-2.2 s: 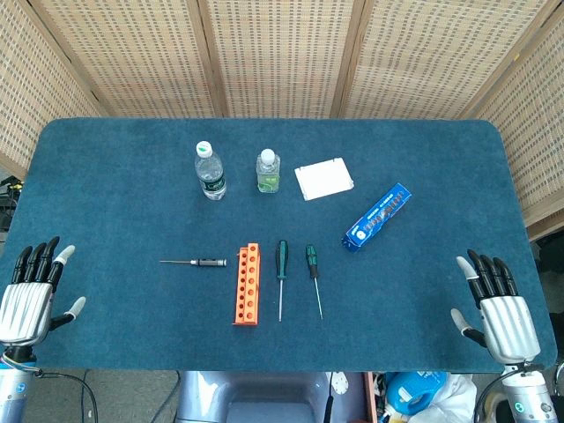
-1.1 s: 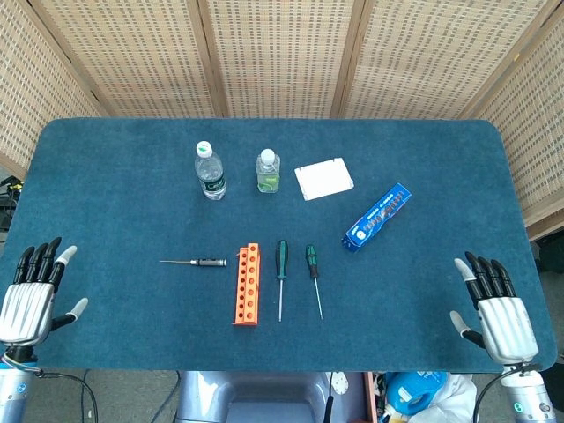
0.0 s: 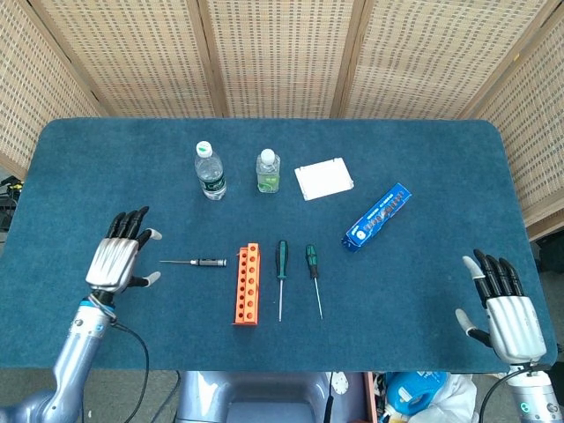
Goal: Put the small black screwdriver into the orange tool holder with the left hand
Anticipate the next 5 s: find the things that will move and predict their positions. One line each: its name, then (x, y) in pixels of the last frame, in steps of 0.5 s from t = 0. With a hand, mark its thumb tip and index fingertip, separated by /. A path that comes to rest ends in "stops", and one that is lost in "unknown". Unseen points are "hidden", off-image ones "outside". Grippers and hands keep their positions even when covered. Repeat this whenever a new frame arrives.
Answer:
small black screwdriver: (196, 263) (196, 263) (196, 263) (196, 263) (196, 263) (196, 263) (196, 263) (197, 260) (203, 252) (208, 243) (222, 244)
left robot hand: (159, 274)/(160, 237) (192, 271)/(194, 242) (205, 269)/(208, 247) (213, 269)/(215, 252) (218, 270)/(219, 253) (220, 269)/(222, 256) (221, 269)/(223, 258) (221, 267)/(222, 257) (220, 259)/(219, 249) (217, 247)/(211, 236) (228, 249)/(220, 237)
right robot hand: (457, 310)/(464, 257) (460, 309)/(468, 256) (462, 308)/(471, 255) (465, 308)/(475, 254) (468, 308)/(478, 254) (468, 307)/(480, 254) (469, 308)/(481, 254) (469, 308)/(481, 254) (467, 308)/(479, 254) (464, 309)/(473, 255) (463, 309)/(472, 256)

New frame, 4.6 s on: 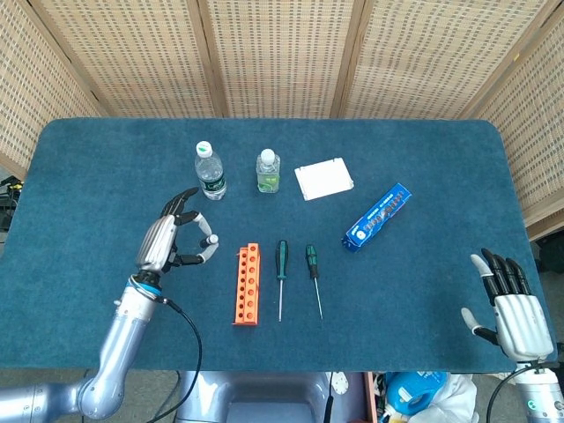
small black screwdriver: (210, 241) (225, 245) (243, 258) (254, 267) (251, 265) (250, 266) (251, 268) (250, 269) stops
left robot hand: (216, 245)/(210, 234) (231, 249)/(223, 238) (251, 264)/(243, 252) (263, 273)/(255, 260) (259, 270)/(251, 258) (258, 271)/(250, 259) (259, 273)/(252, 261) (257, 275)/(250, 263) (257, 276)/(250, 265) stops

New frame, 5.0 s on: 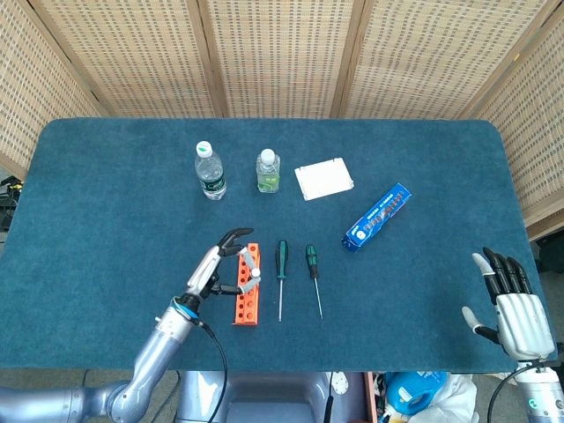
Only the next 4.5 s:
left robot hand: (259, 278)/(253, 267) (259, 280)/(253, 268) (259, 281)/(253, 269) (255, 280)/(250, 268) (252, 278)/(246, 267) (252, 279)/(246, 268) (251, 279)/(246, 268) (252, 284)/(249, 257) (247, 279)/(246, 245) (202, 272)/(202, 238)

